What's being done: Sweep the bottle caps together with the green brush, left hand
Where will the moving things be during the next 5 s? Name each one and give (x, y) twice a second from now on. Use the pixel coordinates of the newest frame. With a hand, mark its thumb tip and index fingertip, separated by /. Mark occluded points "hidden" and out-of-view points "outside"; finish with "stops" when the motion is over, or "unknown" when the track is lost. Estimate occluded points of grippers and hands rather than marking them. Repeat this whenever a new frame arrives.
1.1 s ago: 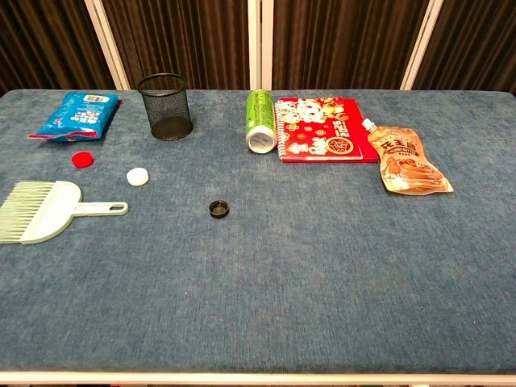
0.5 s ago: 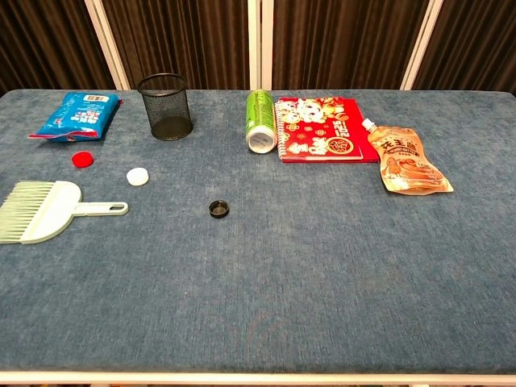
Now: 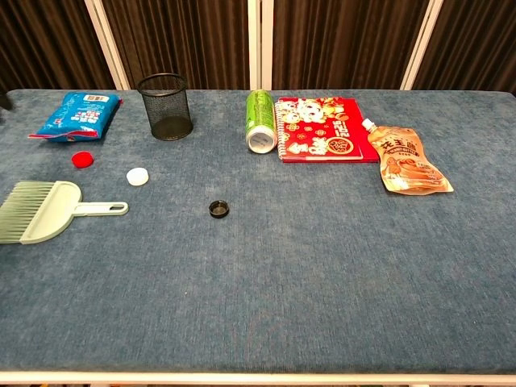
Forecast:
pale green brush: (50, 211) (50, 211) (50, 211) (50, 211) (51, 211) (56, 200) (54, 146) (71, 136) (96, 144) (132, 155) (147, 149)
red bottle cap: (82, 160) (82, 160) (82, 160) (82, 160) (82, 160) hidden (82, 160) (82, 160) hidden (140, 165) (140, 165)
left robot hand: (0, 153)/(2, 121) (76, 198)/(86, 172) (83, 215)/(92, 189) (84, 221)/(87, 200) (88, 217)/(86, 200) (93, 199)/(89, 182) (83, 129)/(75, 115) (98, 115)/(90, 106) (123, 124)/(114, 116) (158, 134)/(152, 125) (173, 128)/(168, 119)

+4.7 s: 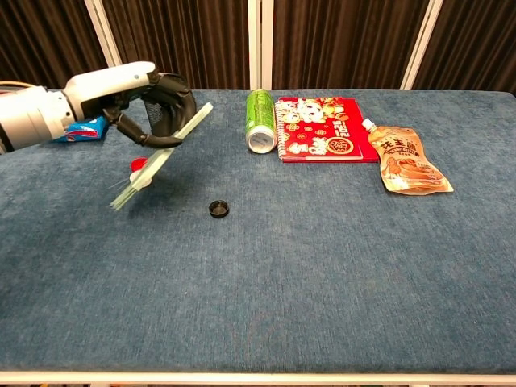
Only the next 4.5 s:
pale green brush: (155, 162) (141, 137) (164, 156) (200, 172) (205, 157) (217, 149) (232, 160) (207, 149) (125, 146) (88, 158)
red bottle cap: (140, 165) (140, 165) (160, 172) (198, 183) (220, 189) (221, 189) (220, 194) stops
white bottle cap: (140, 179) (140, 179) (154, 185) (184, 200) (203, 210) stops
left robot hand: (181, 142)/(177, 131) (167, 115)/(160, 108) (191, 135)/(185, 127) (229, 153)/(224, 144) (233, 134)/(229, 126) (244, 123)/(238, 116) (261, 135)/(255, 128) (235, 126)/(230, 117) (157, 136)/(156, 124) (48, 136)/(47, 111)

